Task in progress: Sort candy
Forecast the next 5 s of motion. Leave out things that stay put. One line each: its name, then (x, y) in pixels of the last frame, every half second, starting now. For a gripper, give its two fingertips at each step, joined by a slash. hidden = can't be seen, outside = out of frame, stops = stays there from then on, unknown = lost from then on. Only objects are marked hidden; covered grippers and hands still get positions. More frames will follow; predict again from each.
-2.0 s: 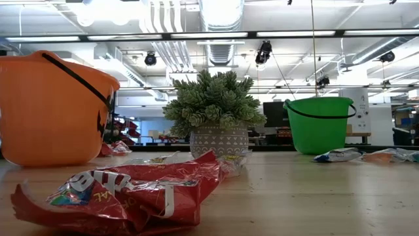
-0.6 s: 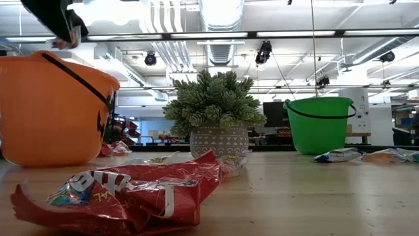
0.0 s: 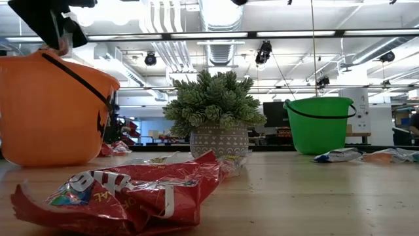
robot's left gripper: (62, 54)/(60, 52) (69, 55)/(59, 45) (76, 42)/(66, 32) (93, 31)/(85, 23) (101, 52)/(103, 50) (115, 78)/(123, 76) (121, 106)/(130, 105) (124, 117)/(133, 117) (116, 132)/(125, 133) (116, 140)/(125, 141) (114, 146)/(124, 147)
robot's right gripper: outside outside (272, 17)/(279, 32) (263, 33)/(270, 43) (243, 45)/(249, 52) (248, 62)/(254, 66) (251, 64)/(256, 68) (250, 63)/(255, 67) (250, 63)/(255, 67) (254, 64)/(258, 69) (259, 66)/(263, 70)

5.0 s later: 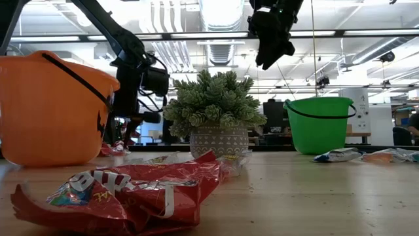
red candy in clear wrapper: (119, 151) (119, 151) (121, 147) (130, 122) (123, 88) (94, 62) (68, 38) (63, 34) hidden hidden hidden
robot's left gripper: (114, 146)/(124, 147) (117, 150)/(120, 150) (122, 146)/(122, 146) (132, 118)/(132, 118) (121, 86)/(121, 86) (88, 60)/(88, 60) (68, 36)/(68, 36) (62, 35)/(62, 35) (66, 41)/(58, 32) stops
robot's right gripper: (259, 66)/(263, 70) (260, 66)/(264, 71) (260, 66)/(264, 71) (260, 66)/(264, 71) (259, 64)/(266, 70) (264, 50)/(271, 58) (273, 11)/(281, 22) (273, 7)/(282, 19) (309, 11)/(318, 21) outside outside

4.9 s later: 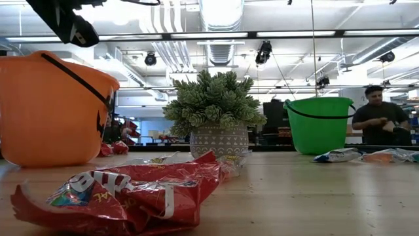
robot's left gripper: (67, 42)/(57, 30) (67, 41)/(56, 30) (60, 33)/(50, 20) (50, 20)/(37, 6) (39, 8)/outside (38, 6)/outside (38, 6)/outside (38, 6)/outside (38, 6)/outside (39, 5)/outside (47, 5)/outside
robot's right gripper: outside outside outside outside outside outside outside outside outside outside (392, 40)/(393, 40)

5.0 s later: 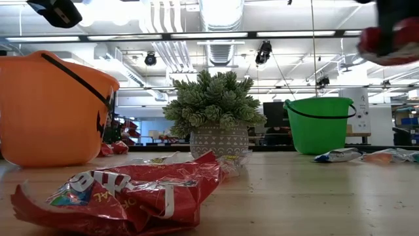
crumpled red candy wrapper: (393, 44) (348, 26) (328, 29) (326, 45) (320, 65) (319, 82) (318, 96) hidden hidden hidden hidden
robot's left gripper: (47, 5)/outside (78, 31)/(71, 22) (90, 45)/(88, 40) (96, 49)/(96, 45) (93, 51)/(93, 48) (91, 52)/(91, 49) (92, 53)/(94, 51) (91, 53)/(92, 50) (96, 52)/(96, 50) (118, 37)/(121, 35) (125, 51)/(128, 49)
robot's right gripper: (392, 40)/(393, 40) (346, 30)/(347, 30) (325, 35)/(325, 35) (325, 52)/(326, 52) (320, 71)/(321, 71) (317, 95)/(318, 95) (315, 99)/(317, 99) (308, 96)/(319, 96) (300, 85)/(311, 88) (267, 62)/(275, 69) (261, 47)/(268, 54)

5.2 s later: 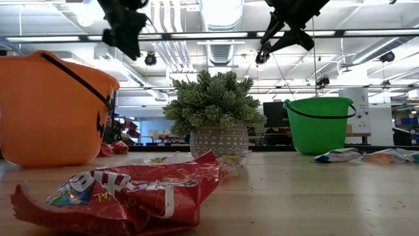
robot's left gripper: (135, 59)/(138, 57) (165, 68)/(167, 64) (180, 45)/(181, 39) (176, 63)/(177, 57) (184, 92)/(185, 87) (199, 113)/(200, 111) (198, 129)/(198, 126) (207, 132)/(206, 130) (207, 139)/(207, 137) (206, 148)/(205, 147) (203, 147)/(203, 147)
robot's right gripper: (261, 46)/(268, 53) (256, 53)/(263, 60) (255, 54)/(262, 61) (255, 54)/(262, 61) (259, 58)/(267, 64) (265, 62)/(272, 68) stops

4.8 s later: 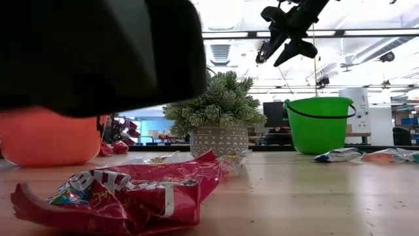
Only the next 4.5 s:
flat red candy wrapper: hidden hidden hidden hidden (222, 62) (222, 57) (223, 58) (225, 58) (234, 55) (244, 51)
robot's left gripper: (205, 149)/(205, 149) (200, 135)/(200, 135) (211, 104)/(211, 104) (214, 94)/(214, 94) (219, 60)/(219, 60) (221, 57)/(221, 57) (221, 57)/(221, 57) (217, 60)/(217, 59) (202, 64)/(201, 59) (181, 40)/(180, 34)
robot's right gripper: (265, 61)/(273, 67) (267, 59)/(274, 66) (260, 52)/(267, 61) (247, 56)/(257, 67) (227, 50)/(235, 63) (225, 48)/(231, 59) (226, 57)/(226, 57) (228, 56)/(228, 56) (237, 53)/(237, 53) (247, 49)/(247, 49)

